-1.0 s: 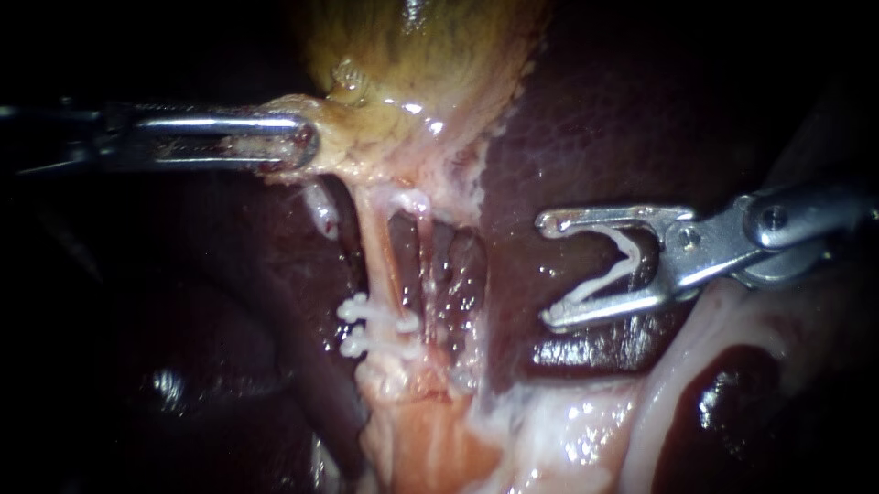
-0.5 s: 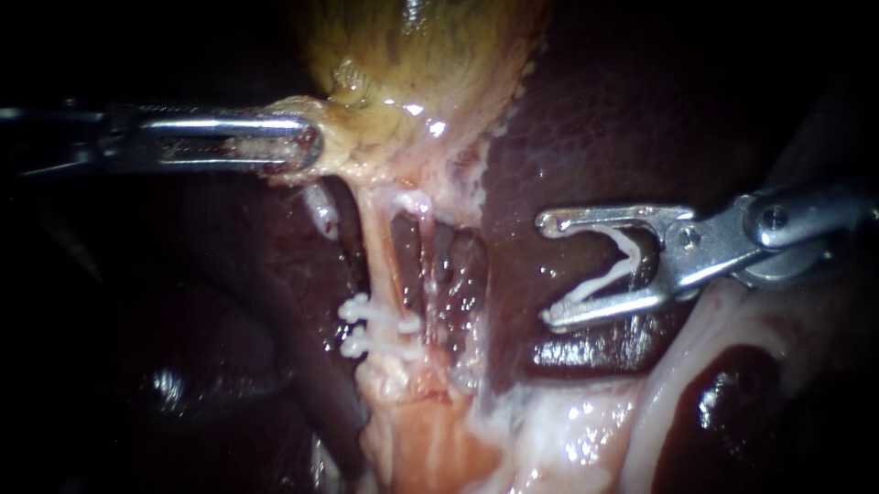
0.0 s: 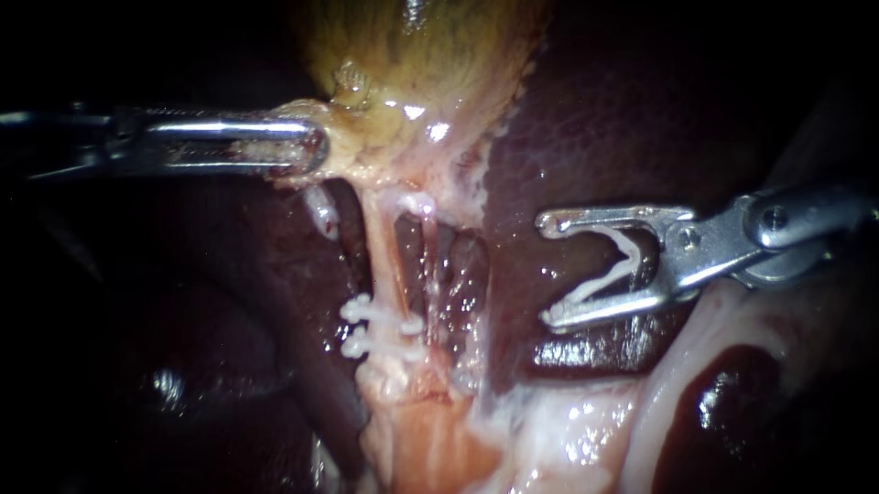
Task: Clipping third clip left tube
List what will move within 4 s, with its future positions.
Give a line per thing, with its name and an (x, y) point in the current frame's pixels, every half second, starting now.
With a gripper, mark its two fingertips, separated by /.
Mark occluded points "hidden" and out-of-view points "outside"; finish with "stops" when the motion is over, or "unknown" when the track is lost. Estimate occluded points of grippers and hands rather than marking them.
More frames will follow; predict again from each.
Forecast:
white surgical clip: (600, 268) (594, 269) (532, 281) (437, 290) (413, 266) (350, 248) (335, 242) (328, 245) (321, 242)
yellow-green gallbladder: (416, 86) (397, 76) (391, 73) (390, 73) (393, 74) stops
left gripper: (328, 148)/(319, 133) (279, 117)/(269, 102) (265, 110)/(255, 95) stops
right gripper: (538, 222)/(544, 320) (533, 225)/(538, 321) (473, 236)/(468, 334) (387, 250)/(372, 339) (369, 229)/(352, 310) (308, 213)/(290, 287) (285, 205)/(263, 283) (275, 214)/(254, 282) (266, 224)/(251, 266)

